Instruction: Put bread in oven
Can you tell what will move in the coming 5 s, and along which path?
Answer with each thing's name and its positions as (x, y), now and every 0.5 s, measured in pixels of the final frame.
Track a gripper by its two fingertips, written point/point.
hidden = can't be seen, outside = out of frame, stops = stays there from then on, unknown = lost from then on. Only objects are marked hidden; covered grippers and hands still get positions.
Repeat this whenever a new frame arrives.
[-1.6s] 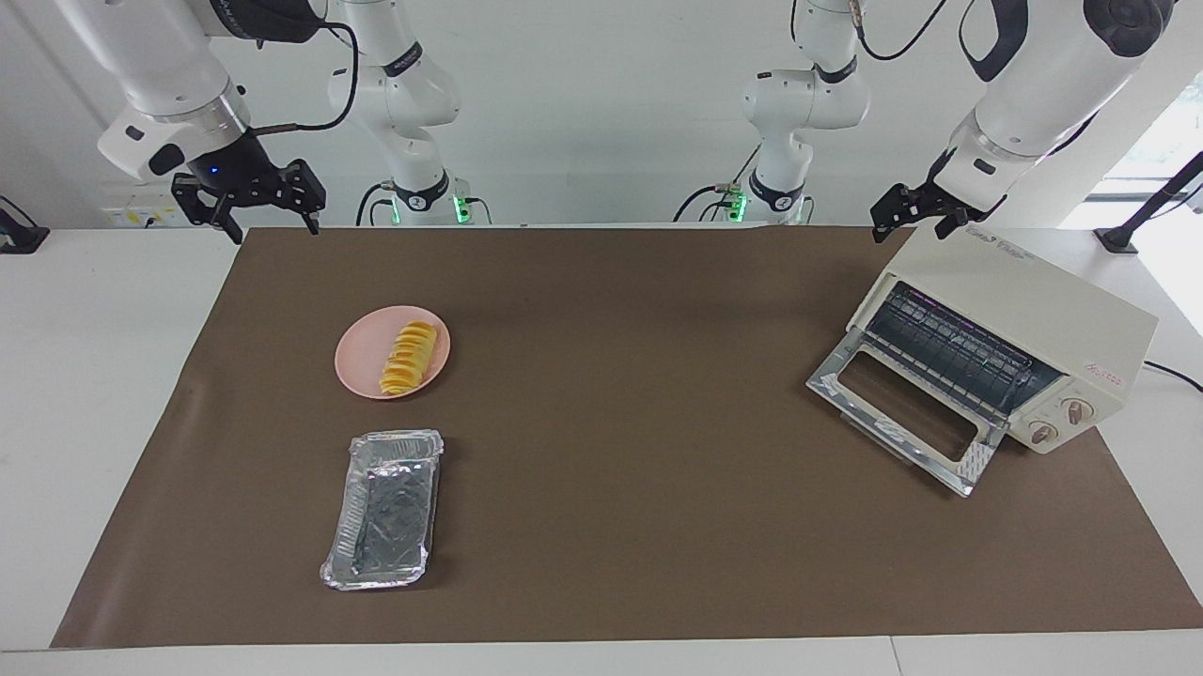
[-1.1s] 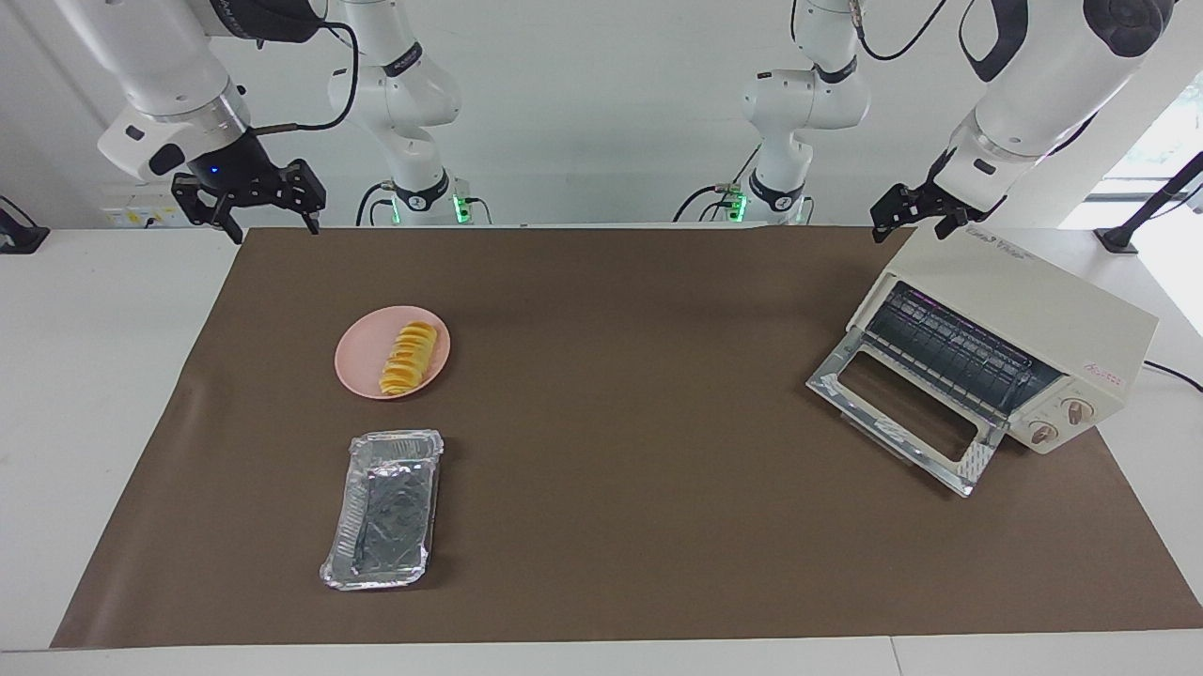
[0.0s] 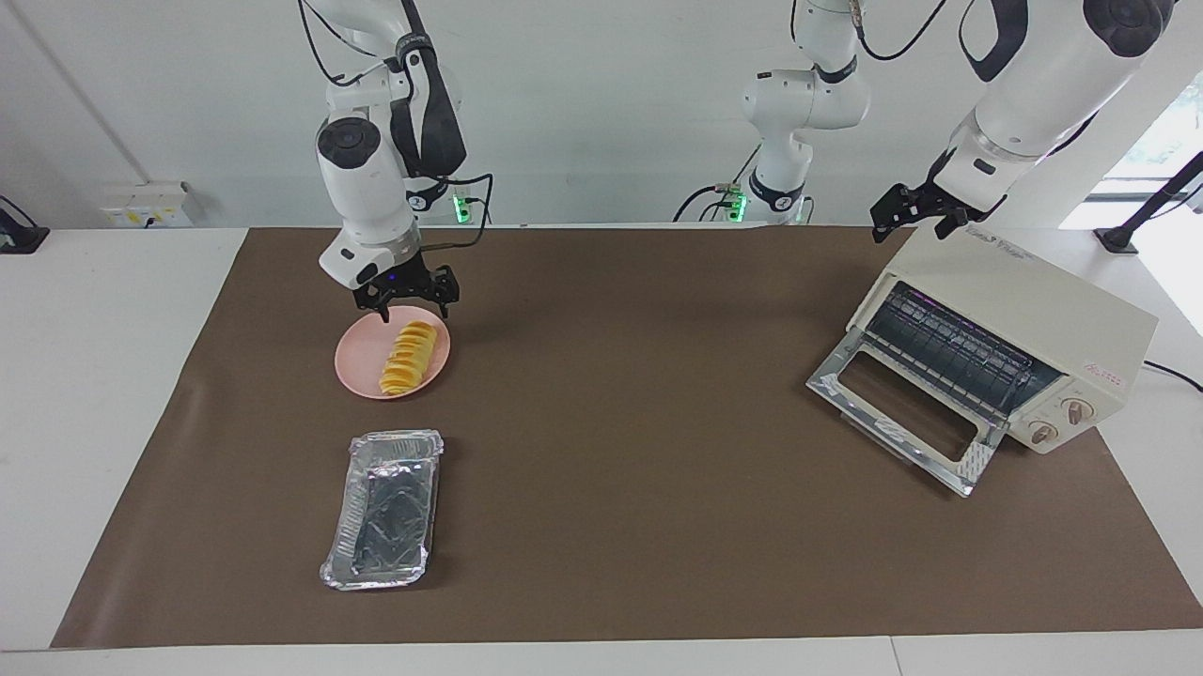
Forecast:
yellow ridged bread loaf: (408, 357) (408, 357) (408, 357) (410, 359) (411, 355) (398, 349) (385, 376) (385, 443) (394, 497) (404, 513) (406, 515)
robot's right gripper: (388, 320)/(442, 315) (374, 360)/(426, 359) (382, 370)/(432, 368) (391, 371)/(426, 369) (404, 372)/(414, 371) (393, 358)/(400, 357) (367, 381)/(374, 380) (373, 460)/(380, 458) (382, 524)/(389, 522) (377, 525)/(402, 519) (312, 506)/(377, 490)

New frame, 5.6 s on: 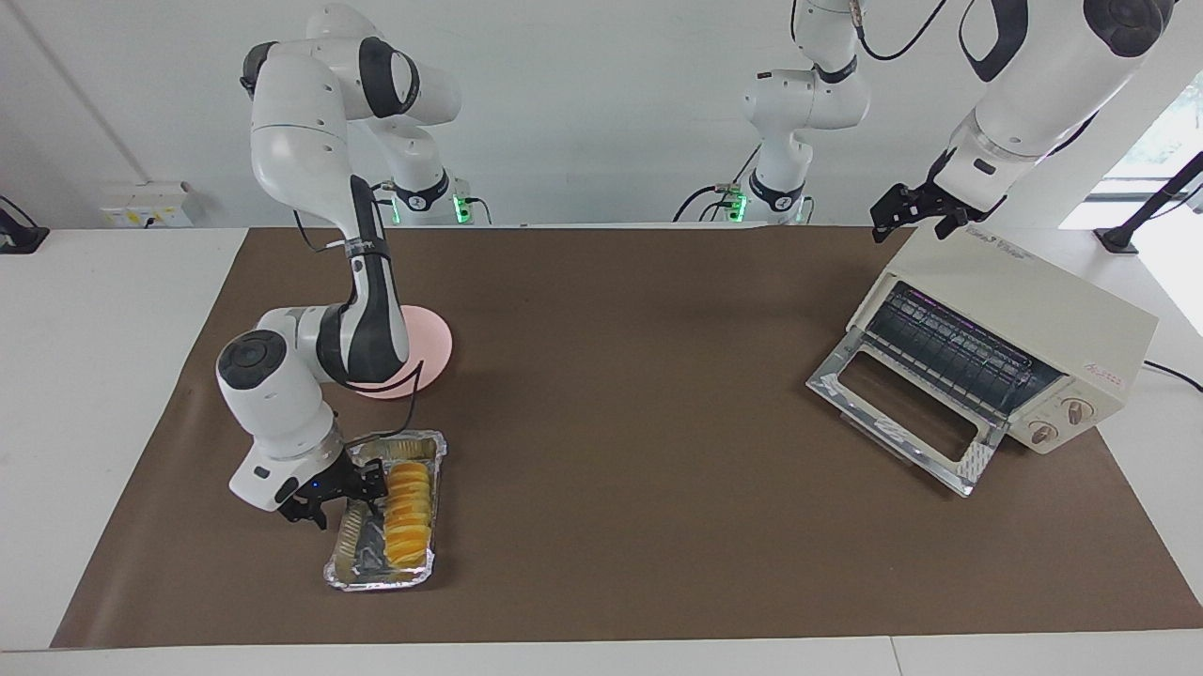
yellow ridged bread loaf: (406, 515) (402, 509) (422, 464) (566, 378) (647, 376) (653, 388) stops
aluminium foil tray: (387, 509) (385, 505) (415, 464) (562, 375) (644, 372) (651, 384) stops
robot's left gripper: (882, 237)/(940, 233) (882, 237)/(940, 233) (882, 237)/(940, 233) (882, 237)/(940, 233) (882, 237)/(940, 233) (881, 237)/(940, 233) (827, 253)/(888, 252) (753, 297)/(809, 293) (621, 361)/(674, 355) (582, 391)/(632, 384) (594, 394)/(611, 391)
robot's right gripper: (322, 524)/(372, 510) (348, 516)/(349, 515) (355, 478)/(356, 478) (520, 380)/(521, 379) (617, 378)/(618, 378) (609, 389)/(614, 389) (579, 367)/(623, 369) (444, 369)/(504, 368) (314, 358)/(379, 350) (252, 253)/(322, 242) (236, 236)/(307, 227)

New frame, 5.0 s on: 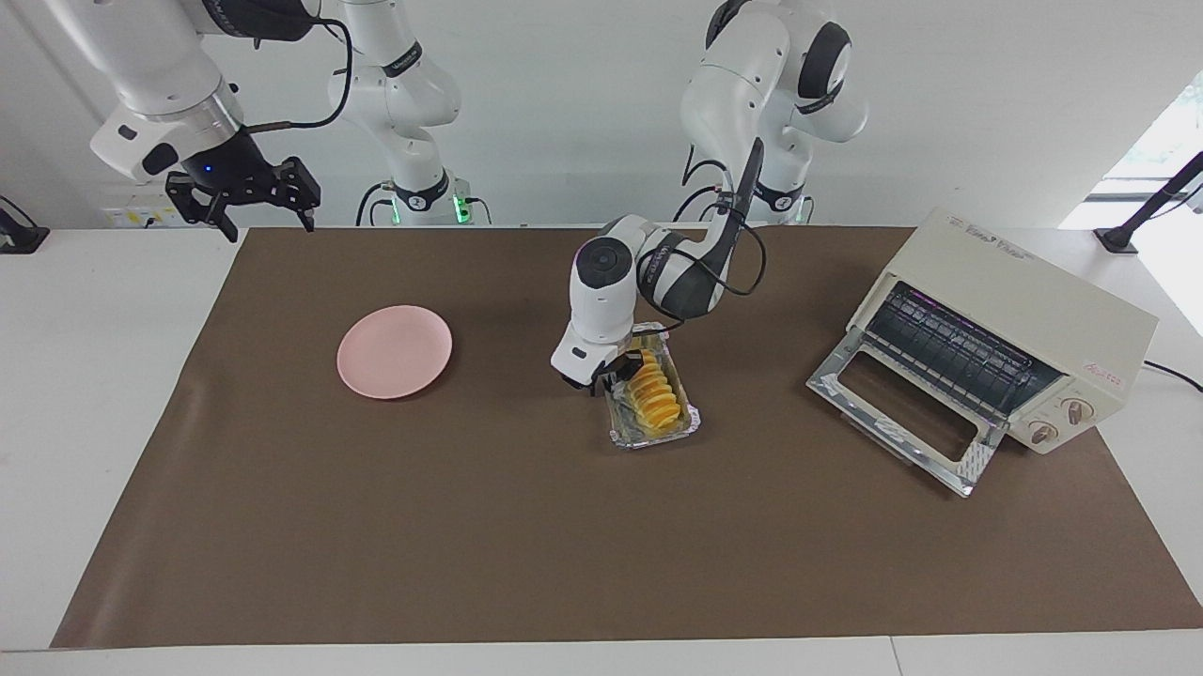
yellow ridged bread loaf: (649, 389) (725, 388) (839, 387) (916, 374) (933, 363) (946, 359) stops
aluminium foil tray: (645, 385) (719, 386) (834, 387) (920, 375) (935, 363) (948, 359) stops
robot's left gripper: (590, 394)/(611, 391) (644, 384)/(644, 384) (805, 404)/(806, 403) (883, 404)/(883, 403) (905, 388)/(905, 387) (920, 380)/(921, 379) (926, 376)/(927, 375) (922, 378)/(930, 367) (916, 395)/(948, 357) (925, 393)/(964, 355) (930, 274)/(988, 262)

